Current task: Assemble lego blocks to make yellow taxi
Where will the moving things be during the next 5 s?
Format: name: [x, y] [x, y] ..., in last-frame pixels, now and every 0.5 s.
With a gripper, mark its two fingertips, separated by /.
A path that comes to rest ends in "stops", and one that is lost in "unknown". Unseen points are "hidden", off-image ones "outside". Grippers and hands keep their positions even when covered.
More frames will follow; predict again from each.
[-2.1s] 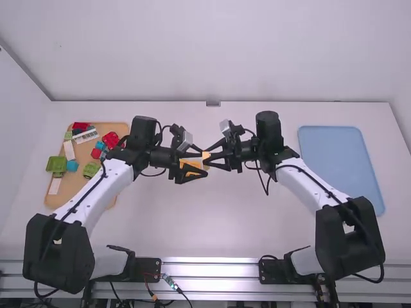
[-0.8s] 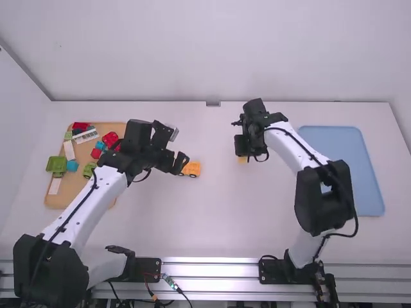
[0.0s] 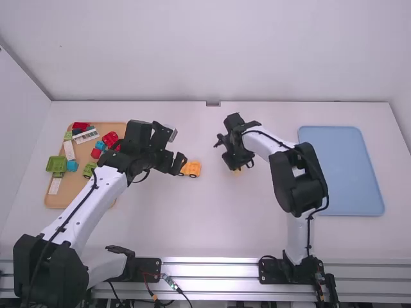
robot's left gripper: [163, 150]/[186, 160] [163, 151]/[185, 162] [160, 151]/[183, 161] [151, 148]/[175, 158] [167, 145]/[182, 167] [171, 148]/[178, 172] [177, 155]/[180, 178] [184, 154]/[180, 175] [192, 156]/[189, 177] [187, 160]/[185, 176] [186, 164]/[186, 179]
robot's right gripper: [231, 167]/[237, 163] [236, 176]/[237, 170] [238, 180]/[240, 159] [232, 173]/[235, 149] [236, 160]/[242, 136] [239, 165]/[250, 141] [237, 183]/[247, 158] [230, 187]/[238, 160] [231, 184]/[240, 158] stops

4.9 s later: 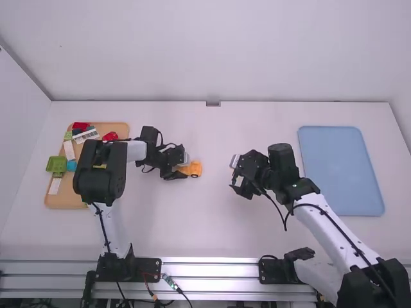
yellow wheeled car base: [189, 168] [199, 178] [204, 184] stops
robot's left gripper: [187, 162]/[187, 177] [191, 172]/[192, 186] [200, 177]/[201, 191] [200, 178]/[201, 192] [199, 177]/[200, 191] [201, 174]/[202, 188] [200, 181]/[200, 194] [200, 176]/[201, 190] stops
robot's right gripper: [231, 184]/[240, 158] [232, 185]/[241, 159] [245, 177]/[257, 153] [245, 179]/[251, 156] [244, 177]/[246, 155] [239, 179]/[240, 157] stops

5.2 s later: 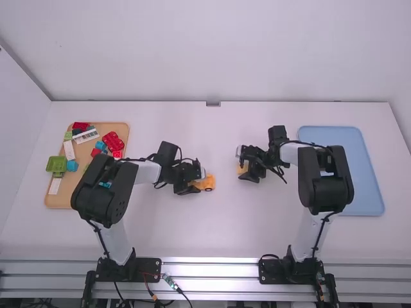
yellow lego brick: [242, 169] [242, 169] [242, 169] [242, 169] [242, 169] [242, 169] [242, 169] [242, 169] [241, 171] [235, 171] [229, 170]
robot's right gripper: [240, 177]/[242, 157] [240, 178]/[242, 160] [242, 177]/[243, 158] [241, 178]/[242, 158] [240, 177]/[242, 157] [242, 177]/[242, 161] [242, 174]/[242, 161] [242, 172]/[242, 163] [240, 174]/[241, 168] [241, 171]/[241, 166] [227, 172]/[226, 166]

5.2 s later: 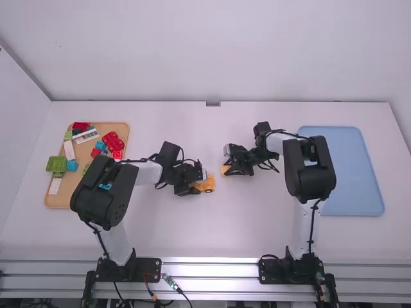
yellow lego brick: [226, 169] [222, 175] [218, 182] [216, 179] [214, 180] stops
robot's right gripper: [225, 173]/[225, 167] [227, 173]/[227, 167] [217, 185]/[217, 178] [214, 182]/[214, 175] [212, 184]/[212, 177] [210, 183]/[210, 176] [210, 182]/[210, 176] [210, 184]/[210, 177] [210, 184]/[210, 177] [210, 186]/[210, 175] [210, 190]/[210, 173]

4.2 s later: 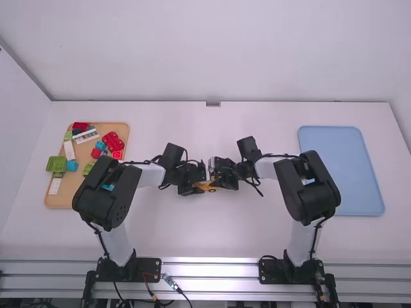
robot's right gripper: [210, 185]/[210, 176] [210, 187]/[210, 174] [211, 191]/[211, 174] [215, 176]/[215, 176] [213, 179]/[213, 179] [212, 178]/[212, 178] [206, 183]/[206, 183] [208, 184]/[208, 184] [216, 183]/[216, 183] [211, 183]/[211, 183] [211, 180]/[211, 180]

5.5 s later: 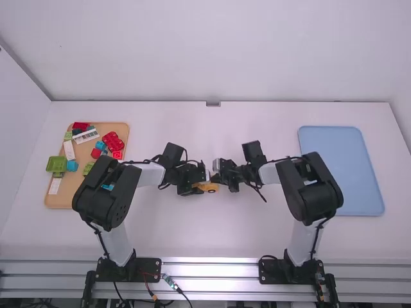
robot's left gripper: [202, 177]/[203, 191] [202, 177]/[203, 191] [202, 177]/[203, 191] [202, 177]/[203, 191] [202, 177]/[203, 191] [202, 177]/[203, 190] [201, 167]/[204, 190] [185, 165]/[194, 186] [144, 141]/[168, 153] [125, 149]/[152, 152] [84, 168]/[108, 152]
robot's right gripper: [209, 180]/[209, 180] [208, 178]/[208, 178] [207, 179]/[207, 179] [208, 180]/[208, 180] [214, 180]/[214, 180] [234, 167]/[234, 167] [240, 177]/[258, 164] [242, 175]/[263, 163] [242, 174]/[263, 162] [243, 169]/[264, 156] [245, 168]/[267, 156]

